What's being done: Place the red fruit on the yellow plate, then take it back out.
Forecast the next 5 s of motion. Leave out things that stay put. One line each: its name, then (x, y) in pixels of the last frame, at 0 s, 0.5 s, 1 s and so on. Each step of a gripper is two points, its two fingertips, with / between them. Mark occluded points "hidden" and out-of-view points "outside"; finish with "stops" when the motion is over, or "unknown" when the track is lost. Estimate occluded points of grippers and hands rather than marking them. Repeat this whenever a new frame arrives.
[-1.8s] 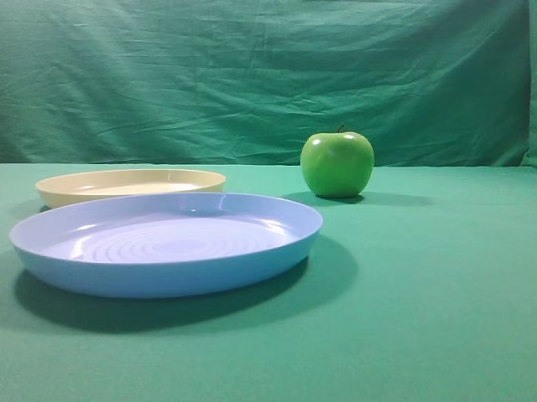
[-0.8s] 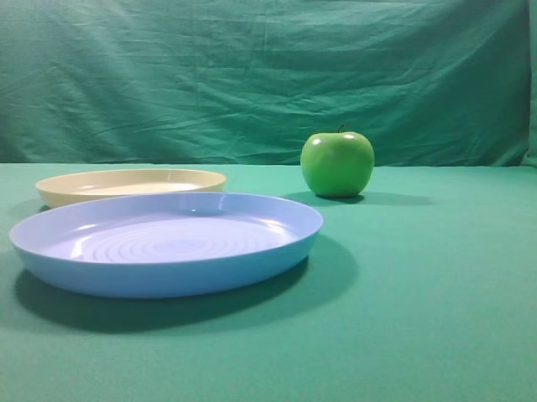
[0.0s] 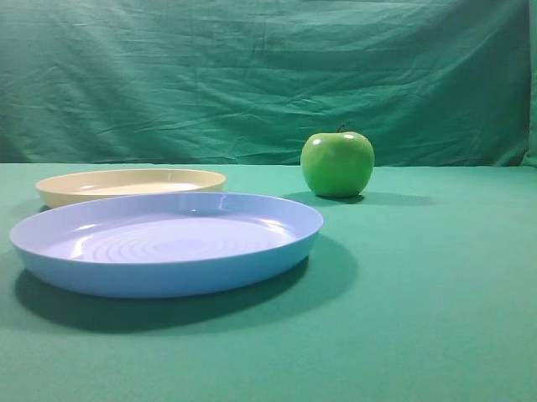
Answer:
red and cream fruit: hidden hidden hidden hidden hidden hidden (461, 12) (242, 32) (154, 118) (144, 170) (142, 173)
black robot gripper: outside outside outside outside outside outside (436, 29)/(478, 18) (223, 48)/(261, 37) (136, 134)/(174, 122) (121, 171)/(182, 160) outside

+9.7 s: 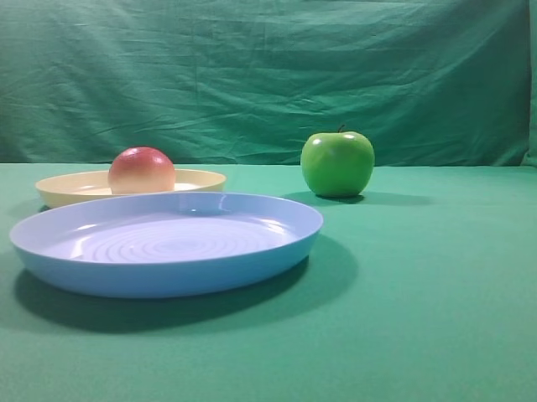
red and cream fruit: (142, 173) (142, 173) (142, 173) (142, 173) (142, 173) (142, 173) (142, 173) (142, 173) (142, 172) (143, 169) (201, 32)
black robot gripper: outside outside outside outside outside (248, 6)/(257, 8) (188, 45)/(206, 48) (120, 111)/(192, 117) (118, 173)/(186, 168) (130, 189)/(165, 176) (186, 49)/(220, 45)

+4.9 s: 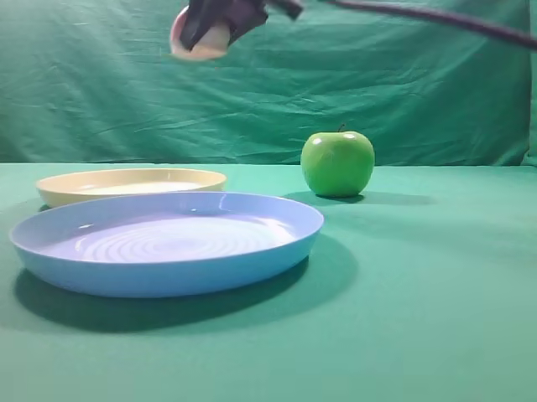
red and cream fruit: (201, 32) hidden (524, 96) (534, 195) (535, 207) stops
black robot gripper: (186, 49)/(220, 45) outside (518, 119)/(535, 107) (521, 221)/(535, 207) (476, 121)/(535, 113) outside outside outside outside outside outside

